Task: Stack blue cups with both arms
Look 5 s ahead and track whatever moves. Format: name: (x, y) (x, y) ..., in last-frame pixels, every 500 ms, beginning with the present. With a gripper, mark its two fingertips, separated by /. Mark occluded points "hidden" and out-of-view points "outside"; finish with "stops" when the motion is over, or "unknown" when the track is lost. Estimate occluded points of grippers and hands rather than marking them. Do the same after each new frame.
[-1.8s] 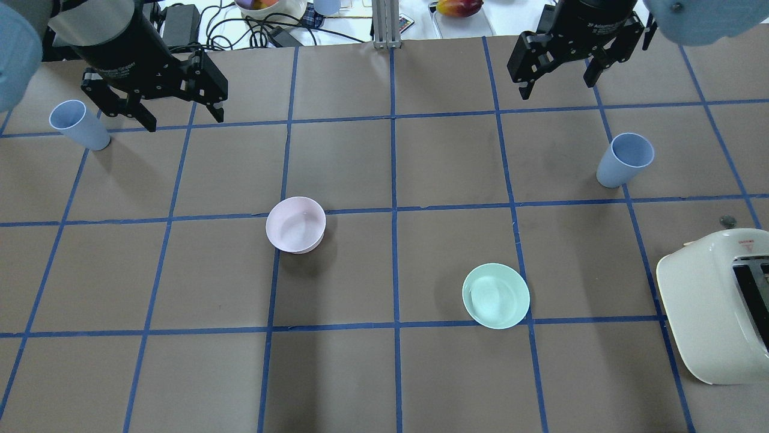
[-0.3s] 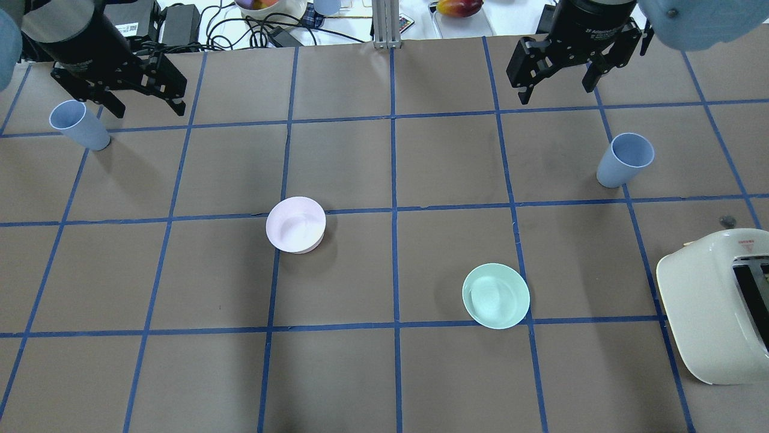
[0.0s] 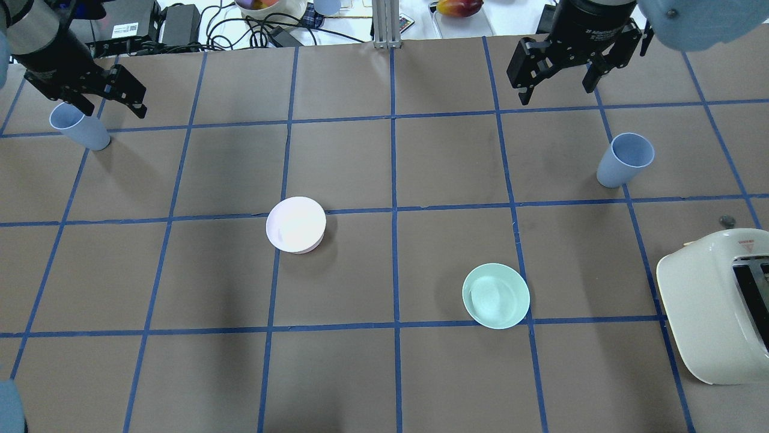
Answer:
blue cup: (81, 125) (81, 125) (81, 125) (81, 125) (81, 125) (93, 116) (137, 97) (233, 96) (328, 111) (375, 115) (386, 116)
blue cup: (625, 160) (625, 160) (625, 160) (625, 160) (625, 160) (625, 160) (625, 160) (625, 160) (626, 160) (632, 150) (637, 141)
robot's left gripper: (94, 112)/(142, 114) (51, 124)/(92, 130) (46, 121)/(84, 130) (63, 119)/(95, 127) (72, 121)/(93, 127) (90, 117)/(91, 117) (140, 89)/(142, 90) (243, 81)/(245, 81) (345, 99)/(347, 99) (399, 101)/(401, 101) (398, 111)/(400, 111)
robot's right gripper: (524, 101)/(583, 90) (553, 96)/(610, 87) (599, 92)/(653, 83) (635, 91)/(687, 83) (646, 105)/(695, 100) (643, 134)/(690, 132) (640, 151)/(684, 150) (635, 157)/(669, 157) (642, 159)/(648, 159) (650, 151)/(652, 151) (658, 138)/(660, 138)

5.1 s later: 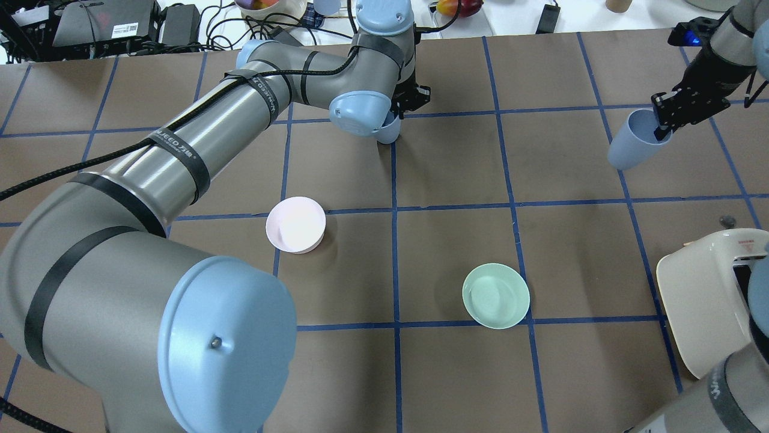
blue cup: (638, 140) (633, 129) (586, 101) (512, 77) (434, 61) (398, 71) (383, 82) (383, 87) (383, 93) (384, 99) (384, 101)
robot's left gripper: (398, 113)/(401, 113) (392, 102)/(418, 100) (339, 69)/(391, 63) (262, 107)/(323, 100) (214, 130)/(275, 123) (198, 132)/(258, 124) stops
robot's right gripper: (658, 137)/(660, 137) (661, 128)/(663, 128) (616, 99)/(619, 99) (532, 77)/(534, 77) (452, 60)/(455, 60) (407, 74)/(409, 74) (402, 84)/(404, 84) (401, 87)/(403, 88) (402, 94)/(404, 94) (401, 100)/(404, 101) (399, 94)/(411, 96)

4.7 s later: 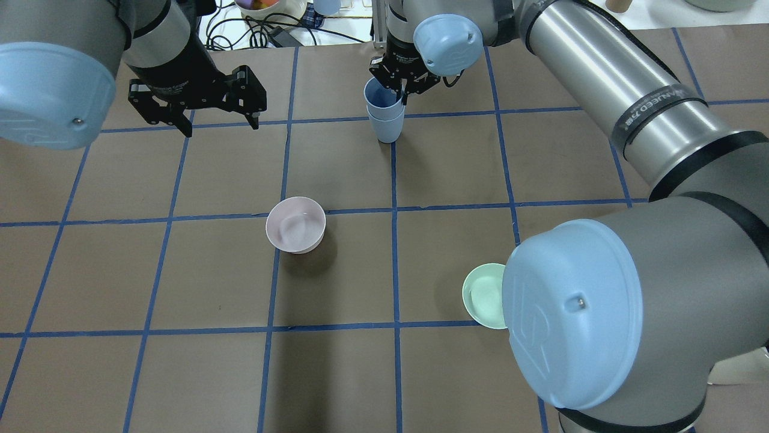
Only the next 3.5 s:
robot's right gripper: (399, 101)/(405, 102) (401, 79)/(426, 82) (475, 67)/(525, 66) (526, 111)/(584, 107) (526, 127)/(588, 121) (523, 116)/(585, 108) stops

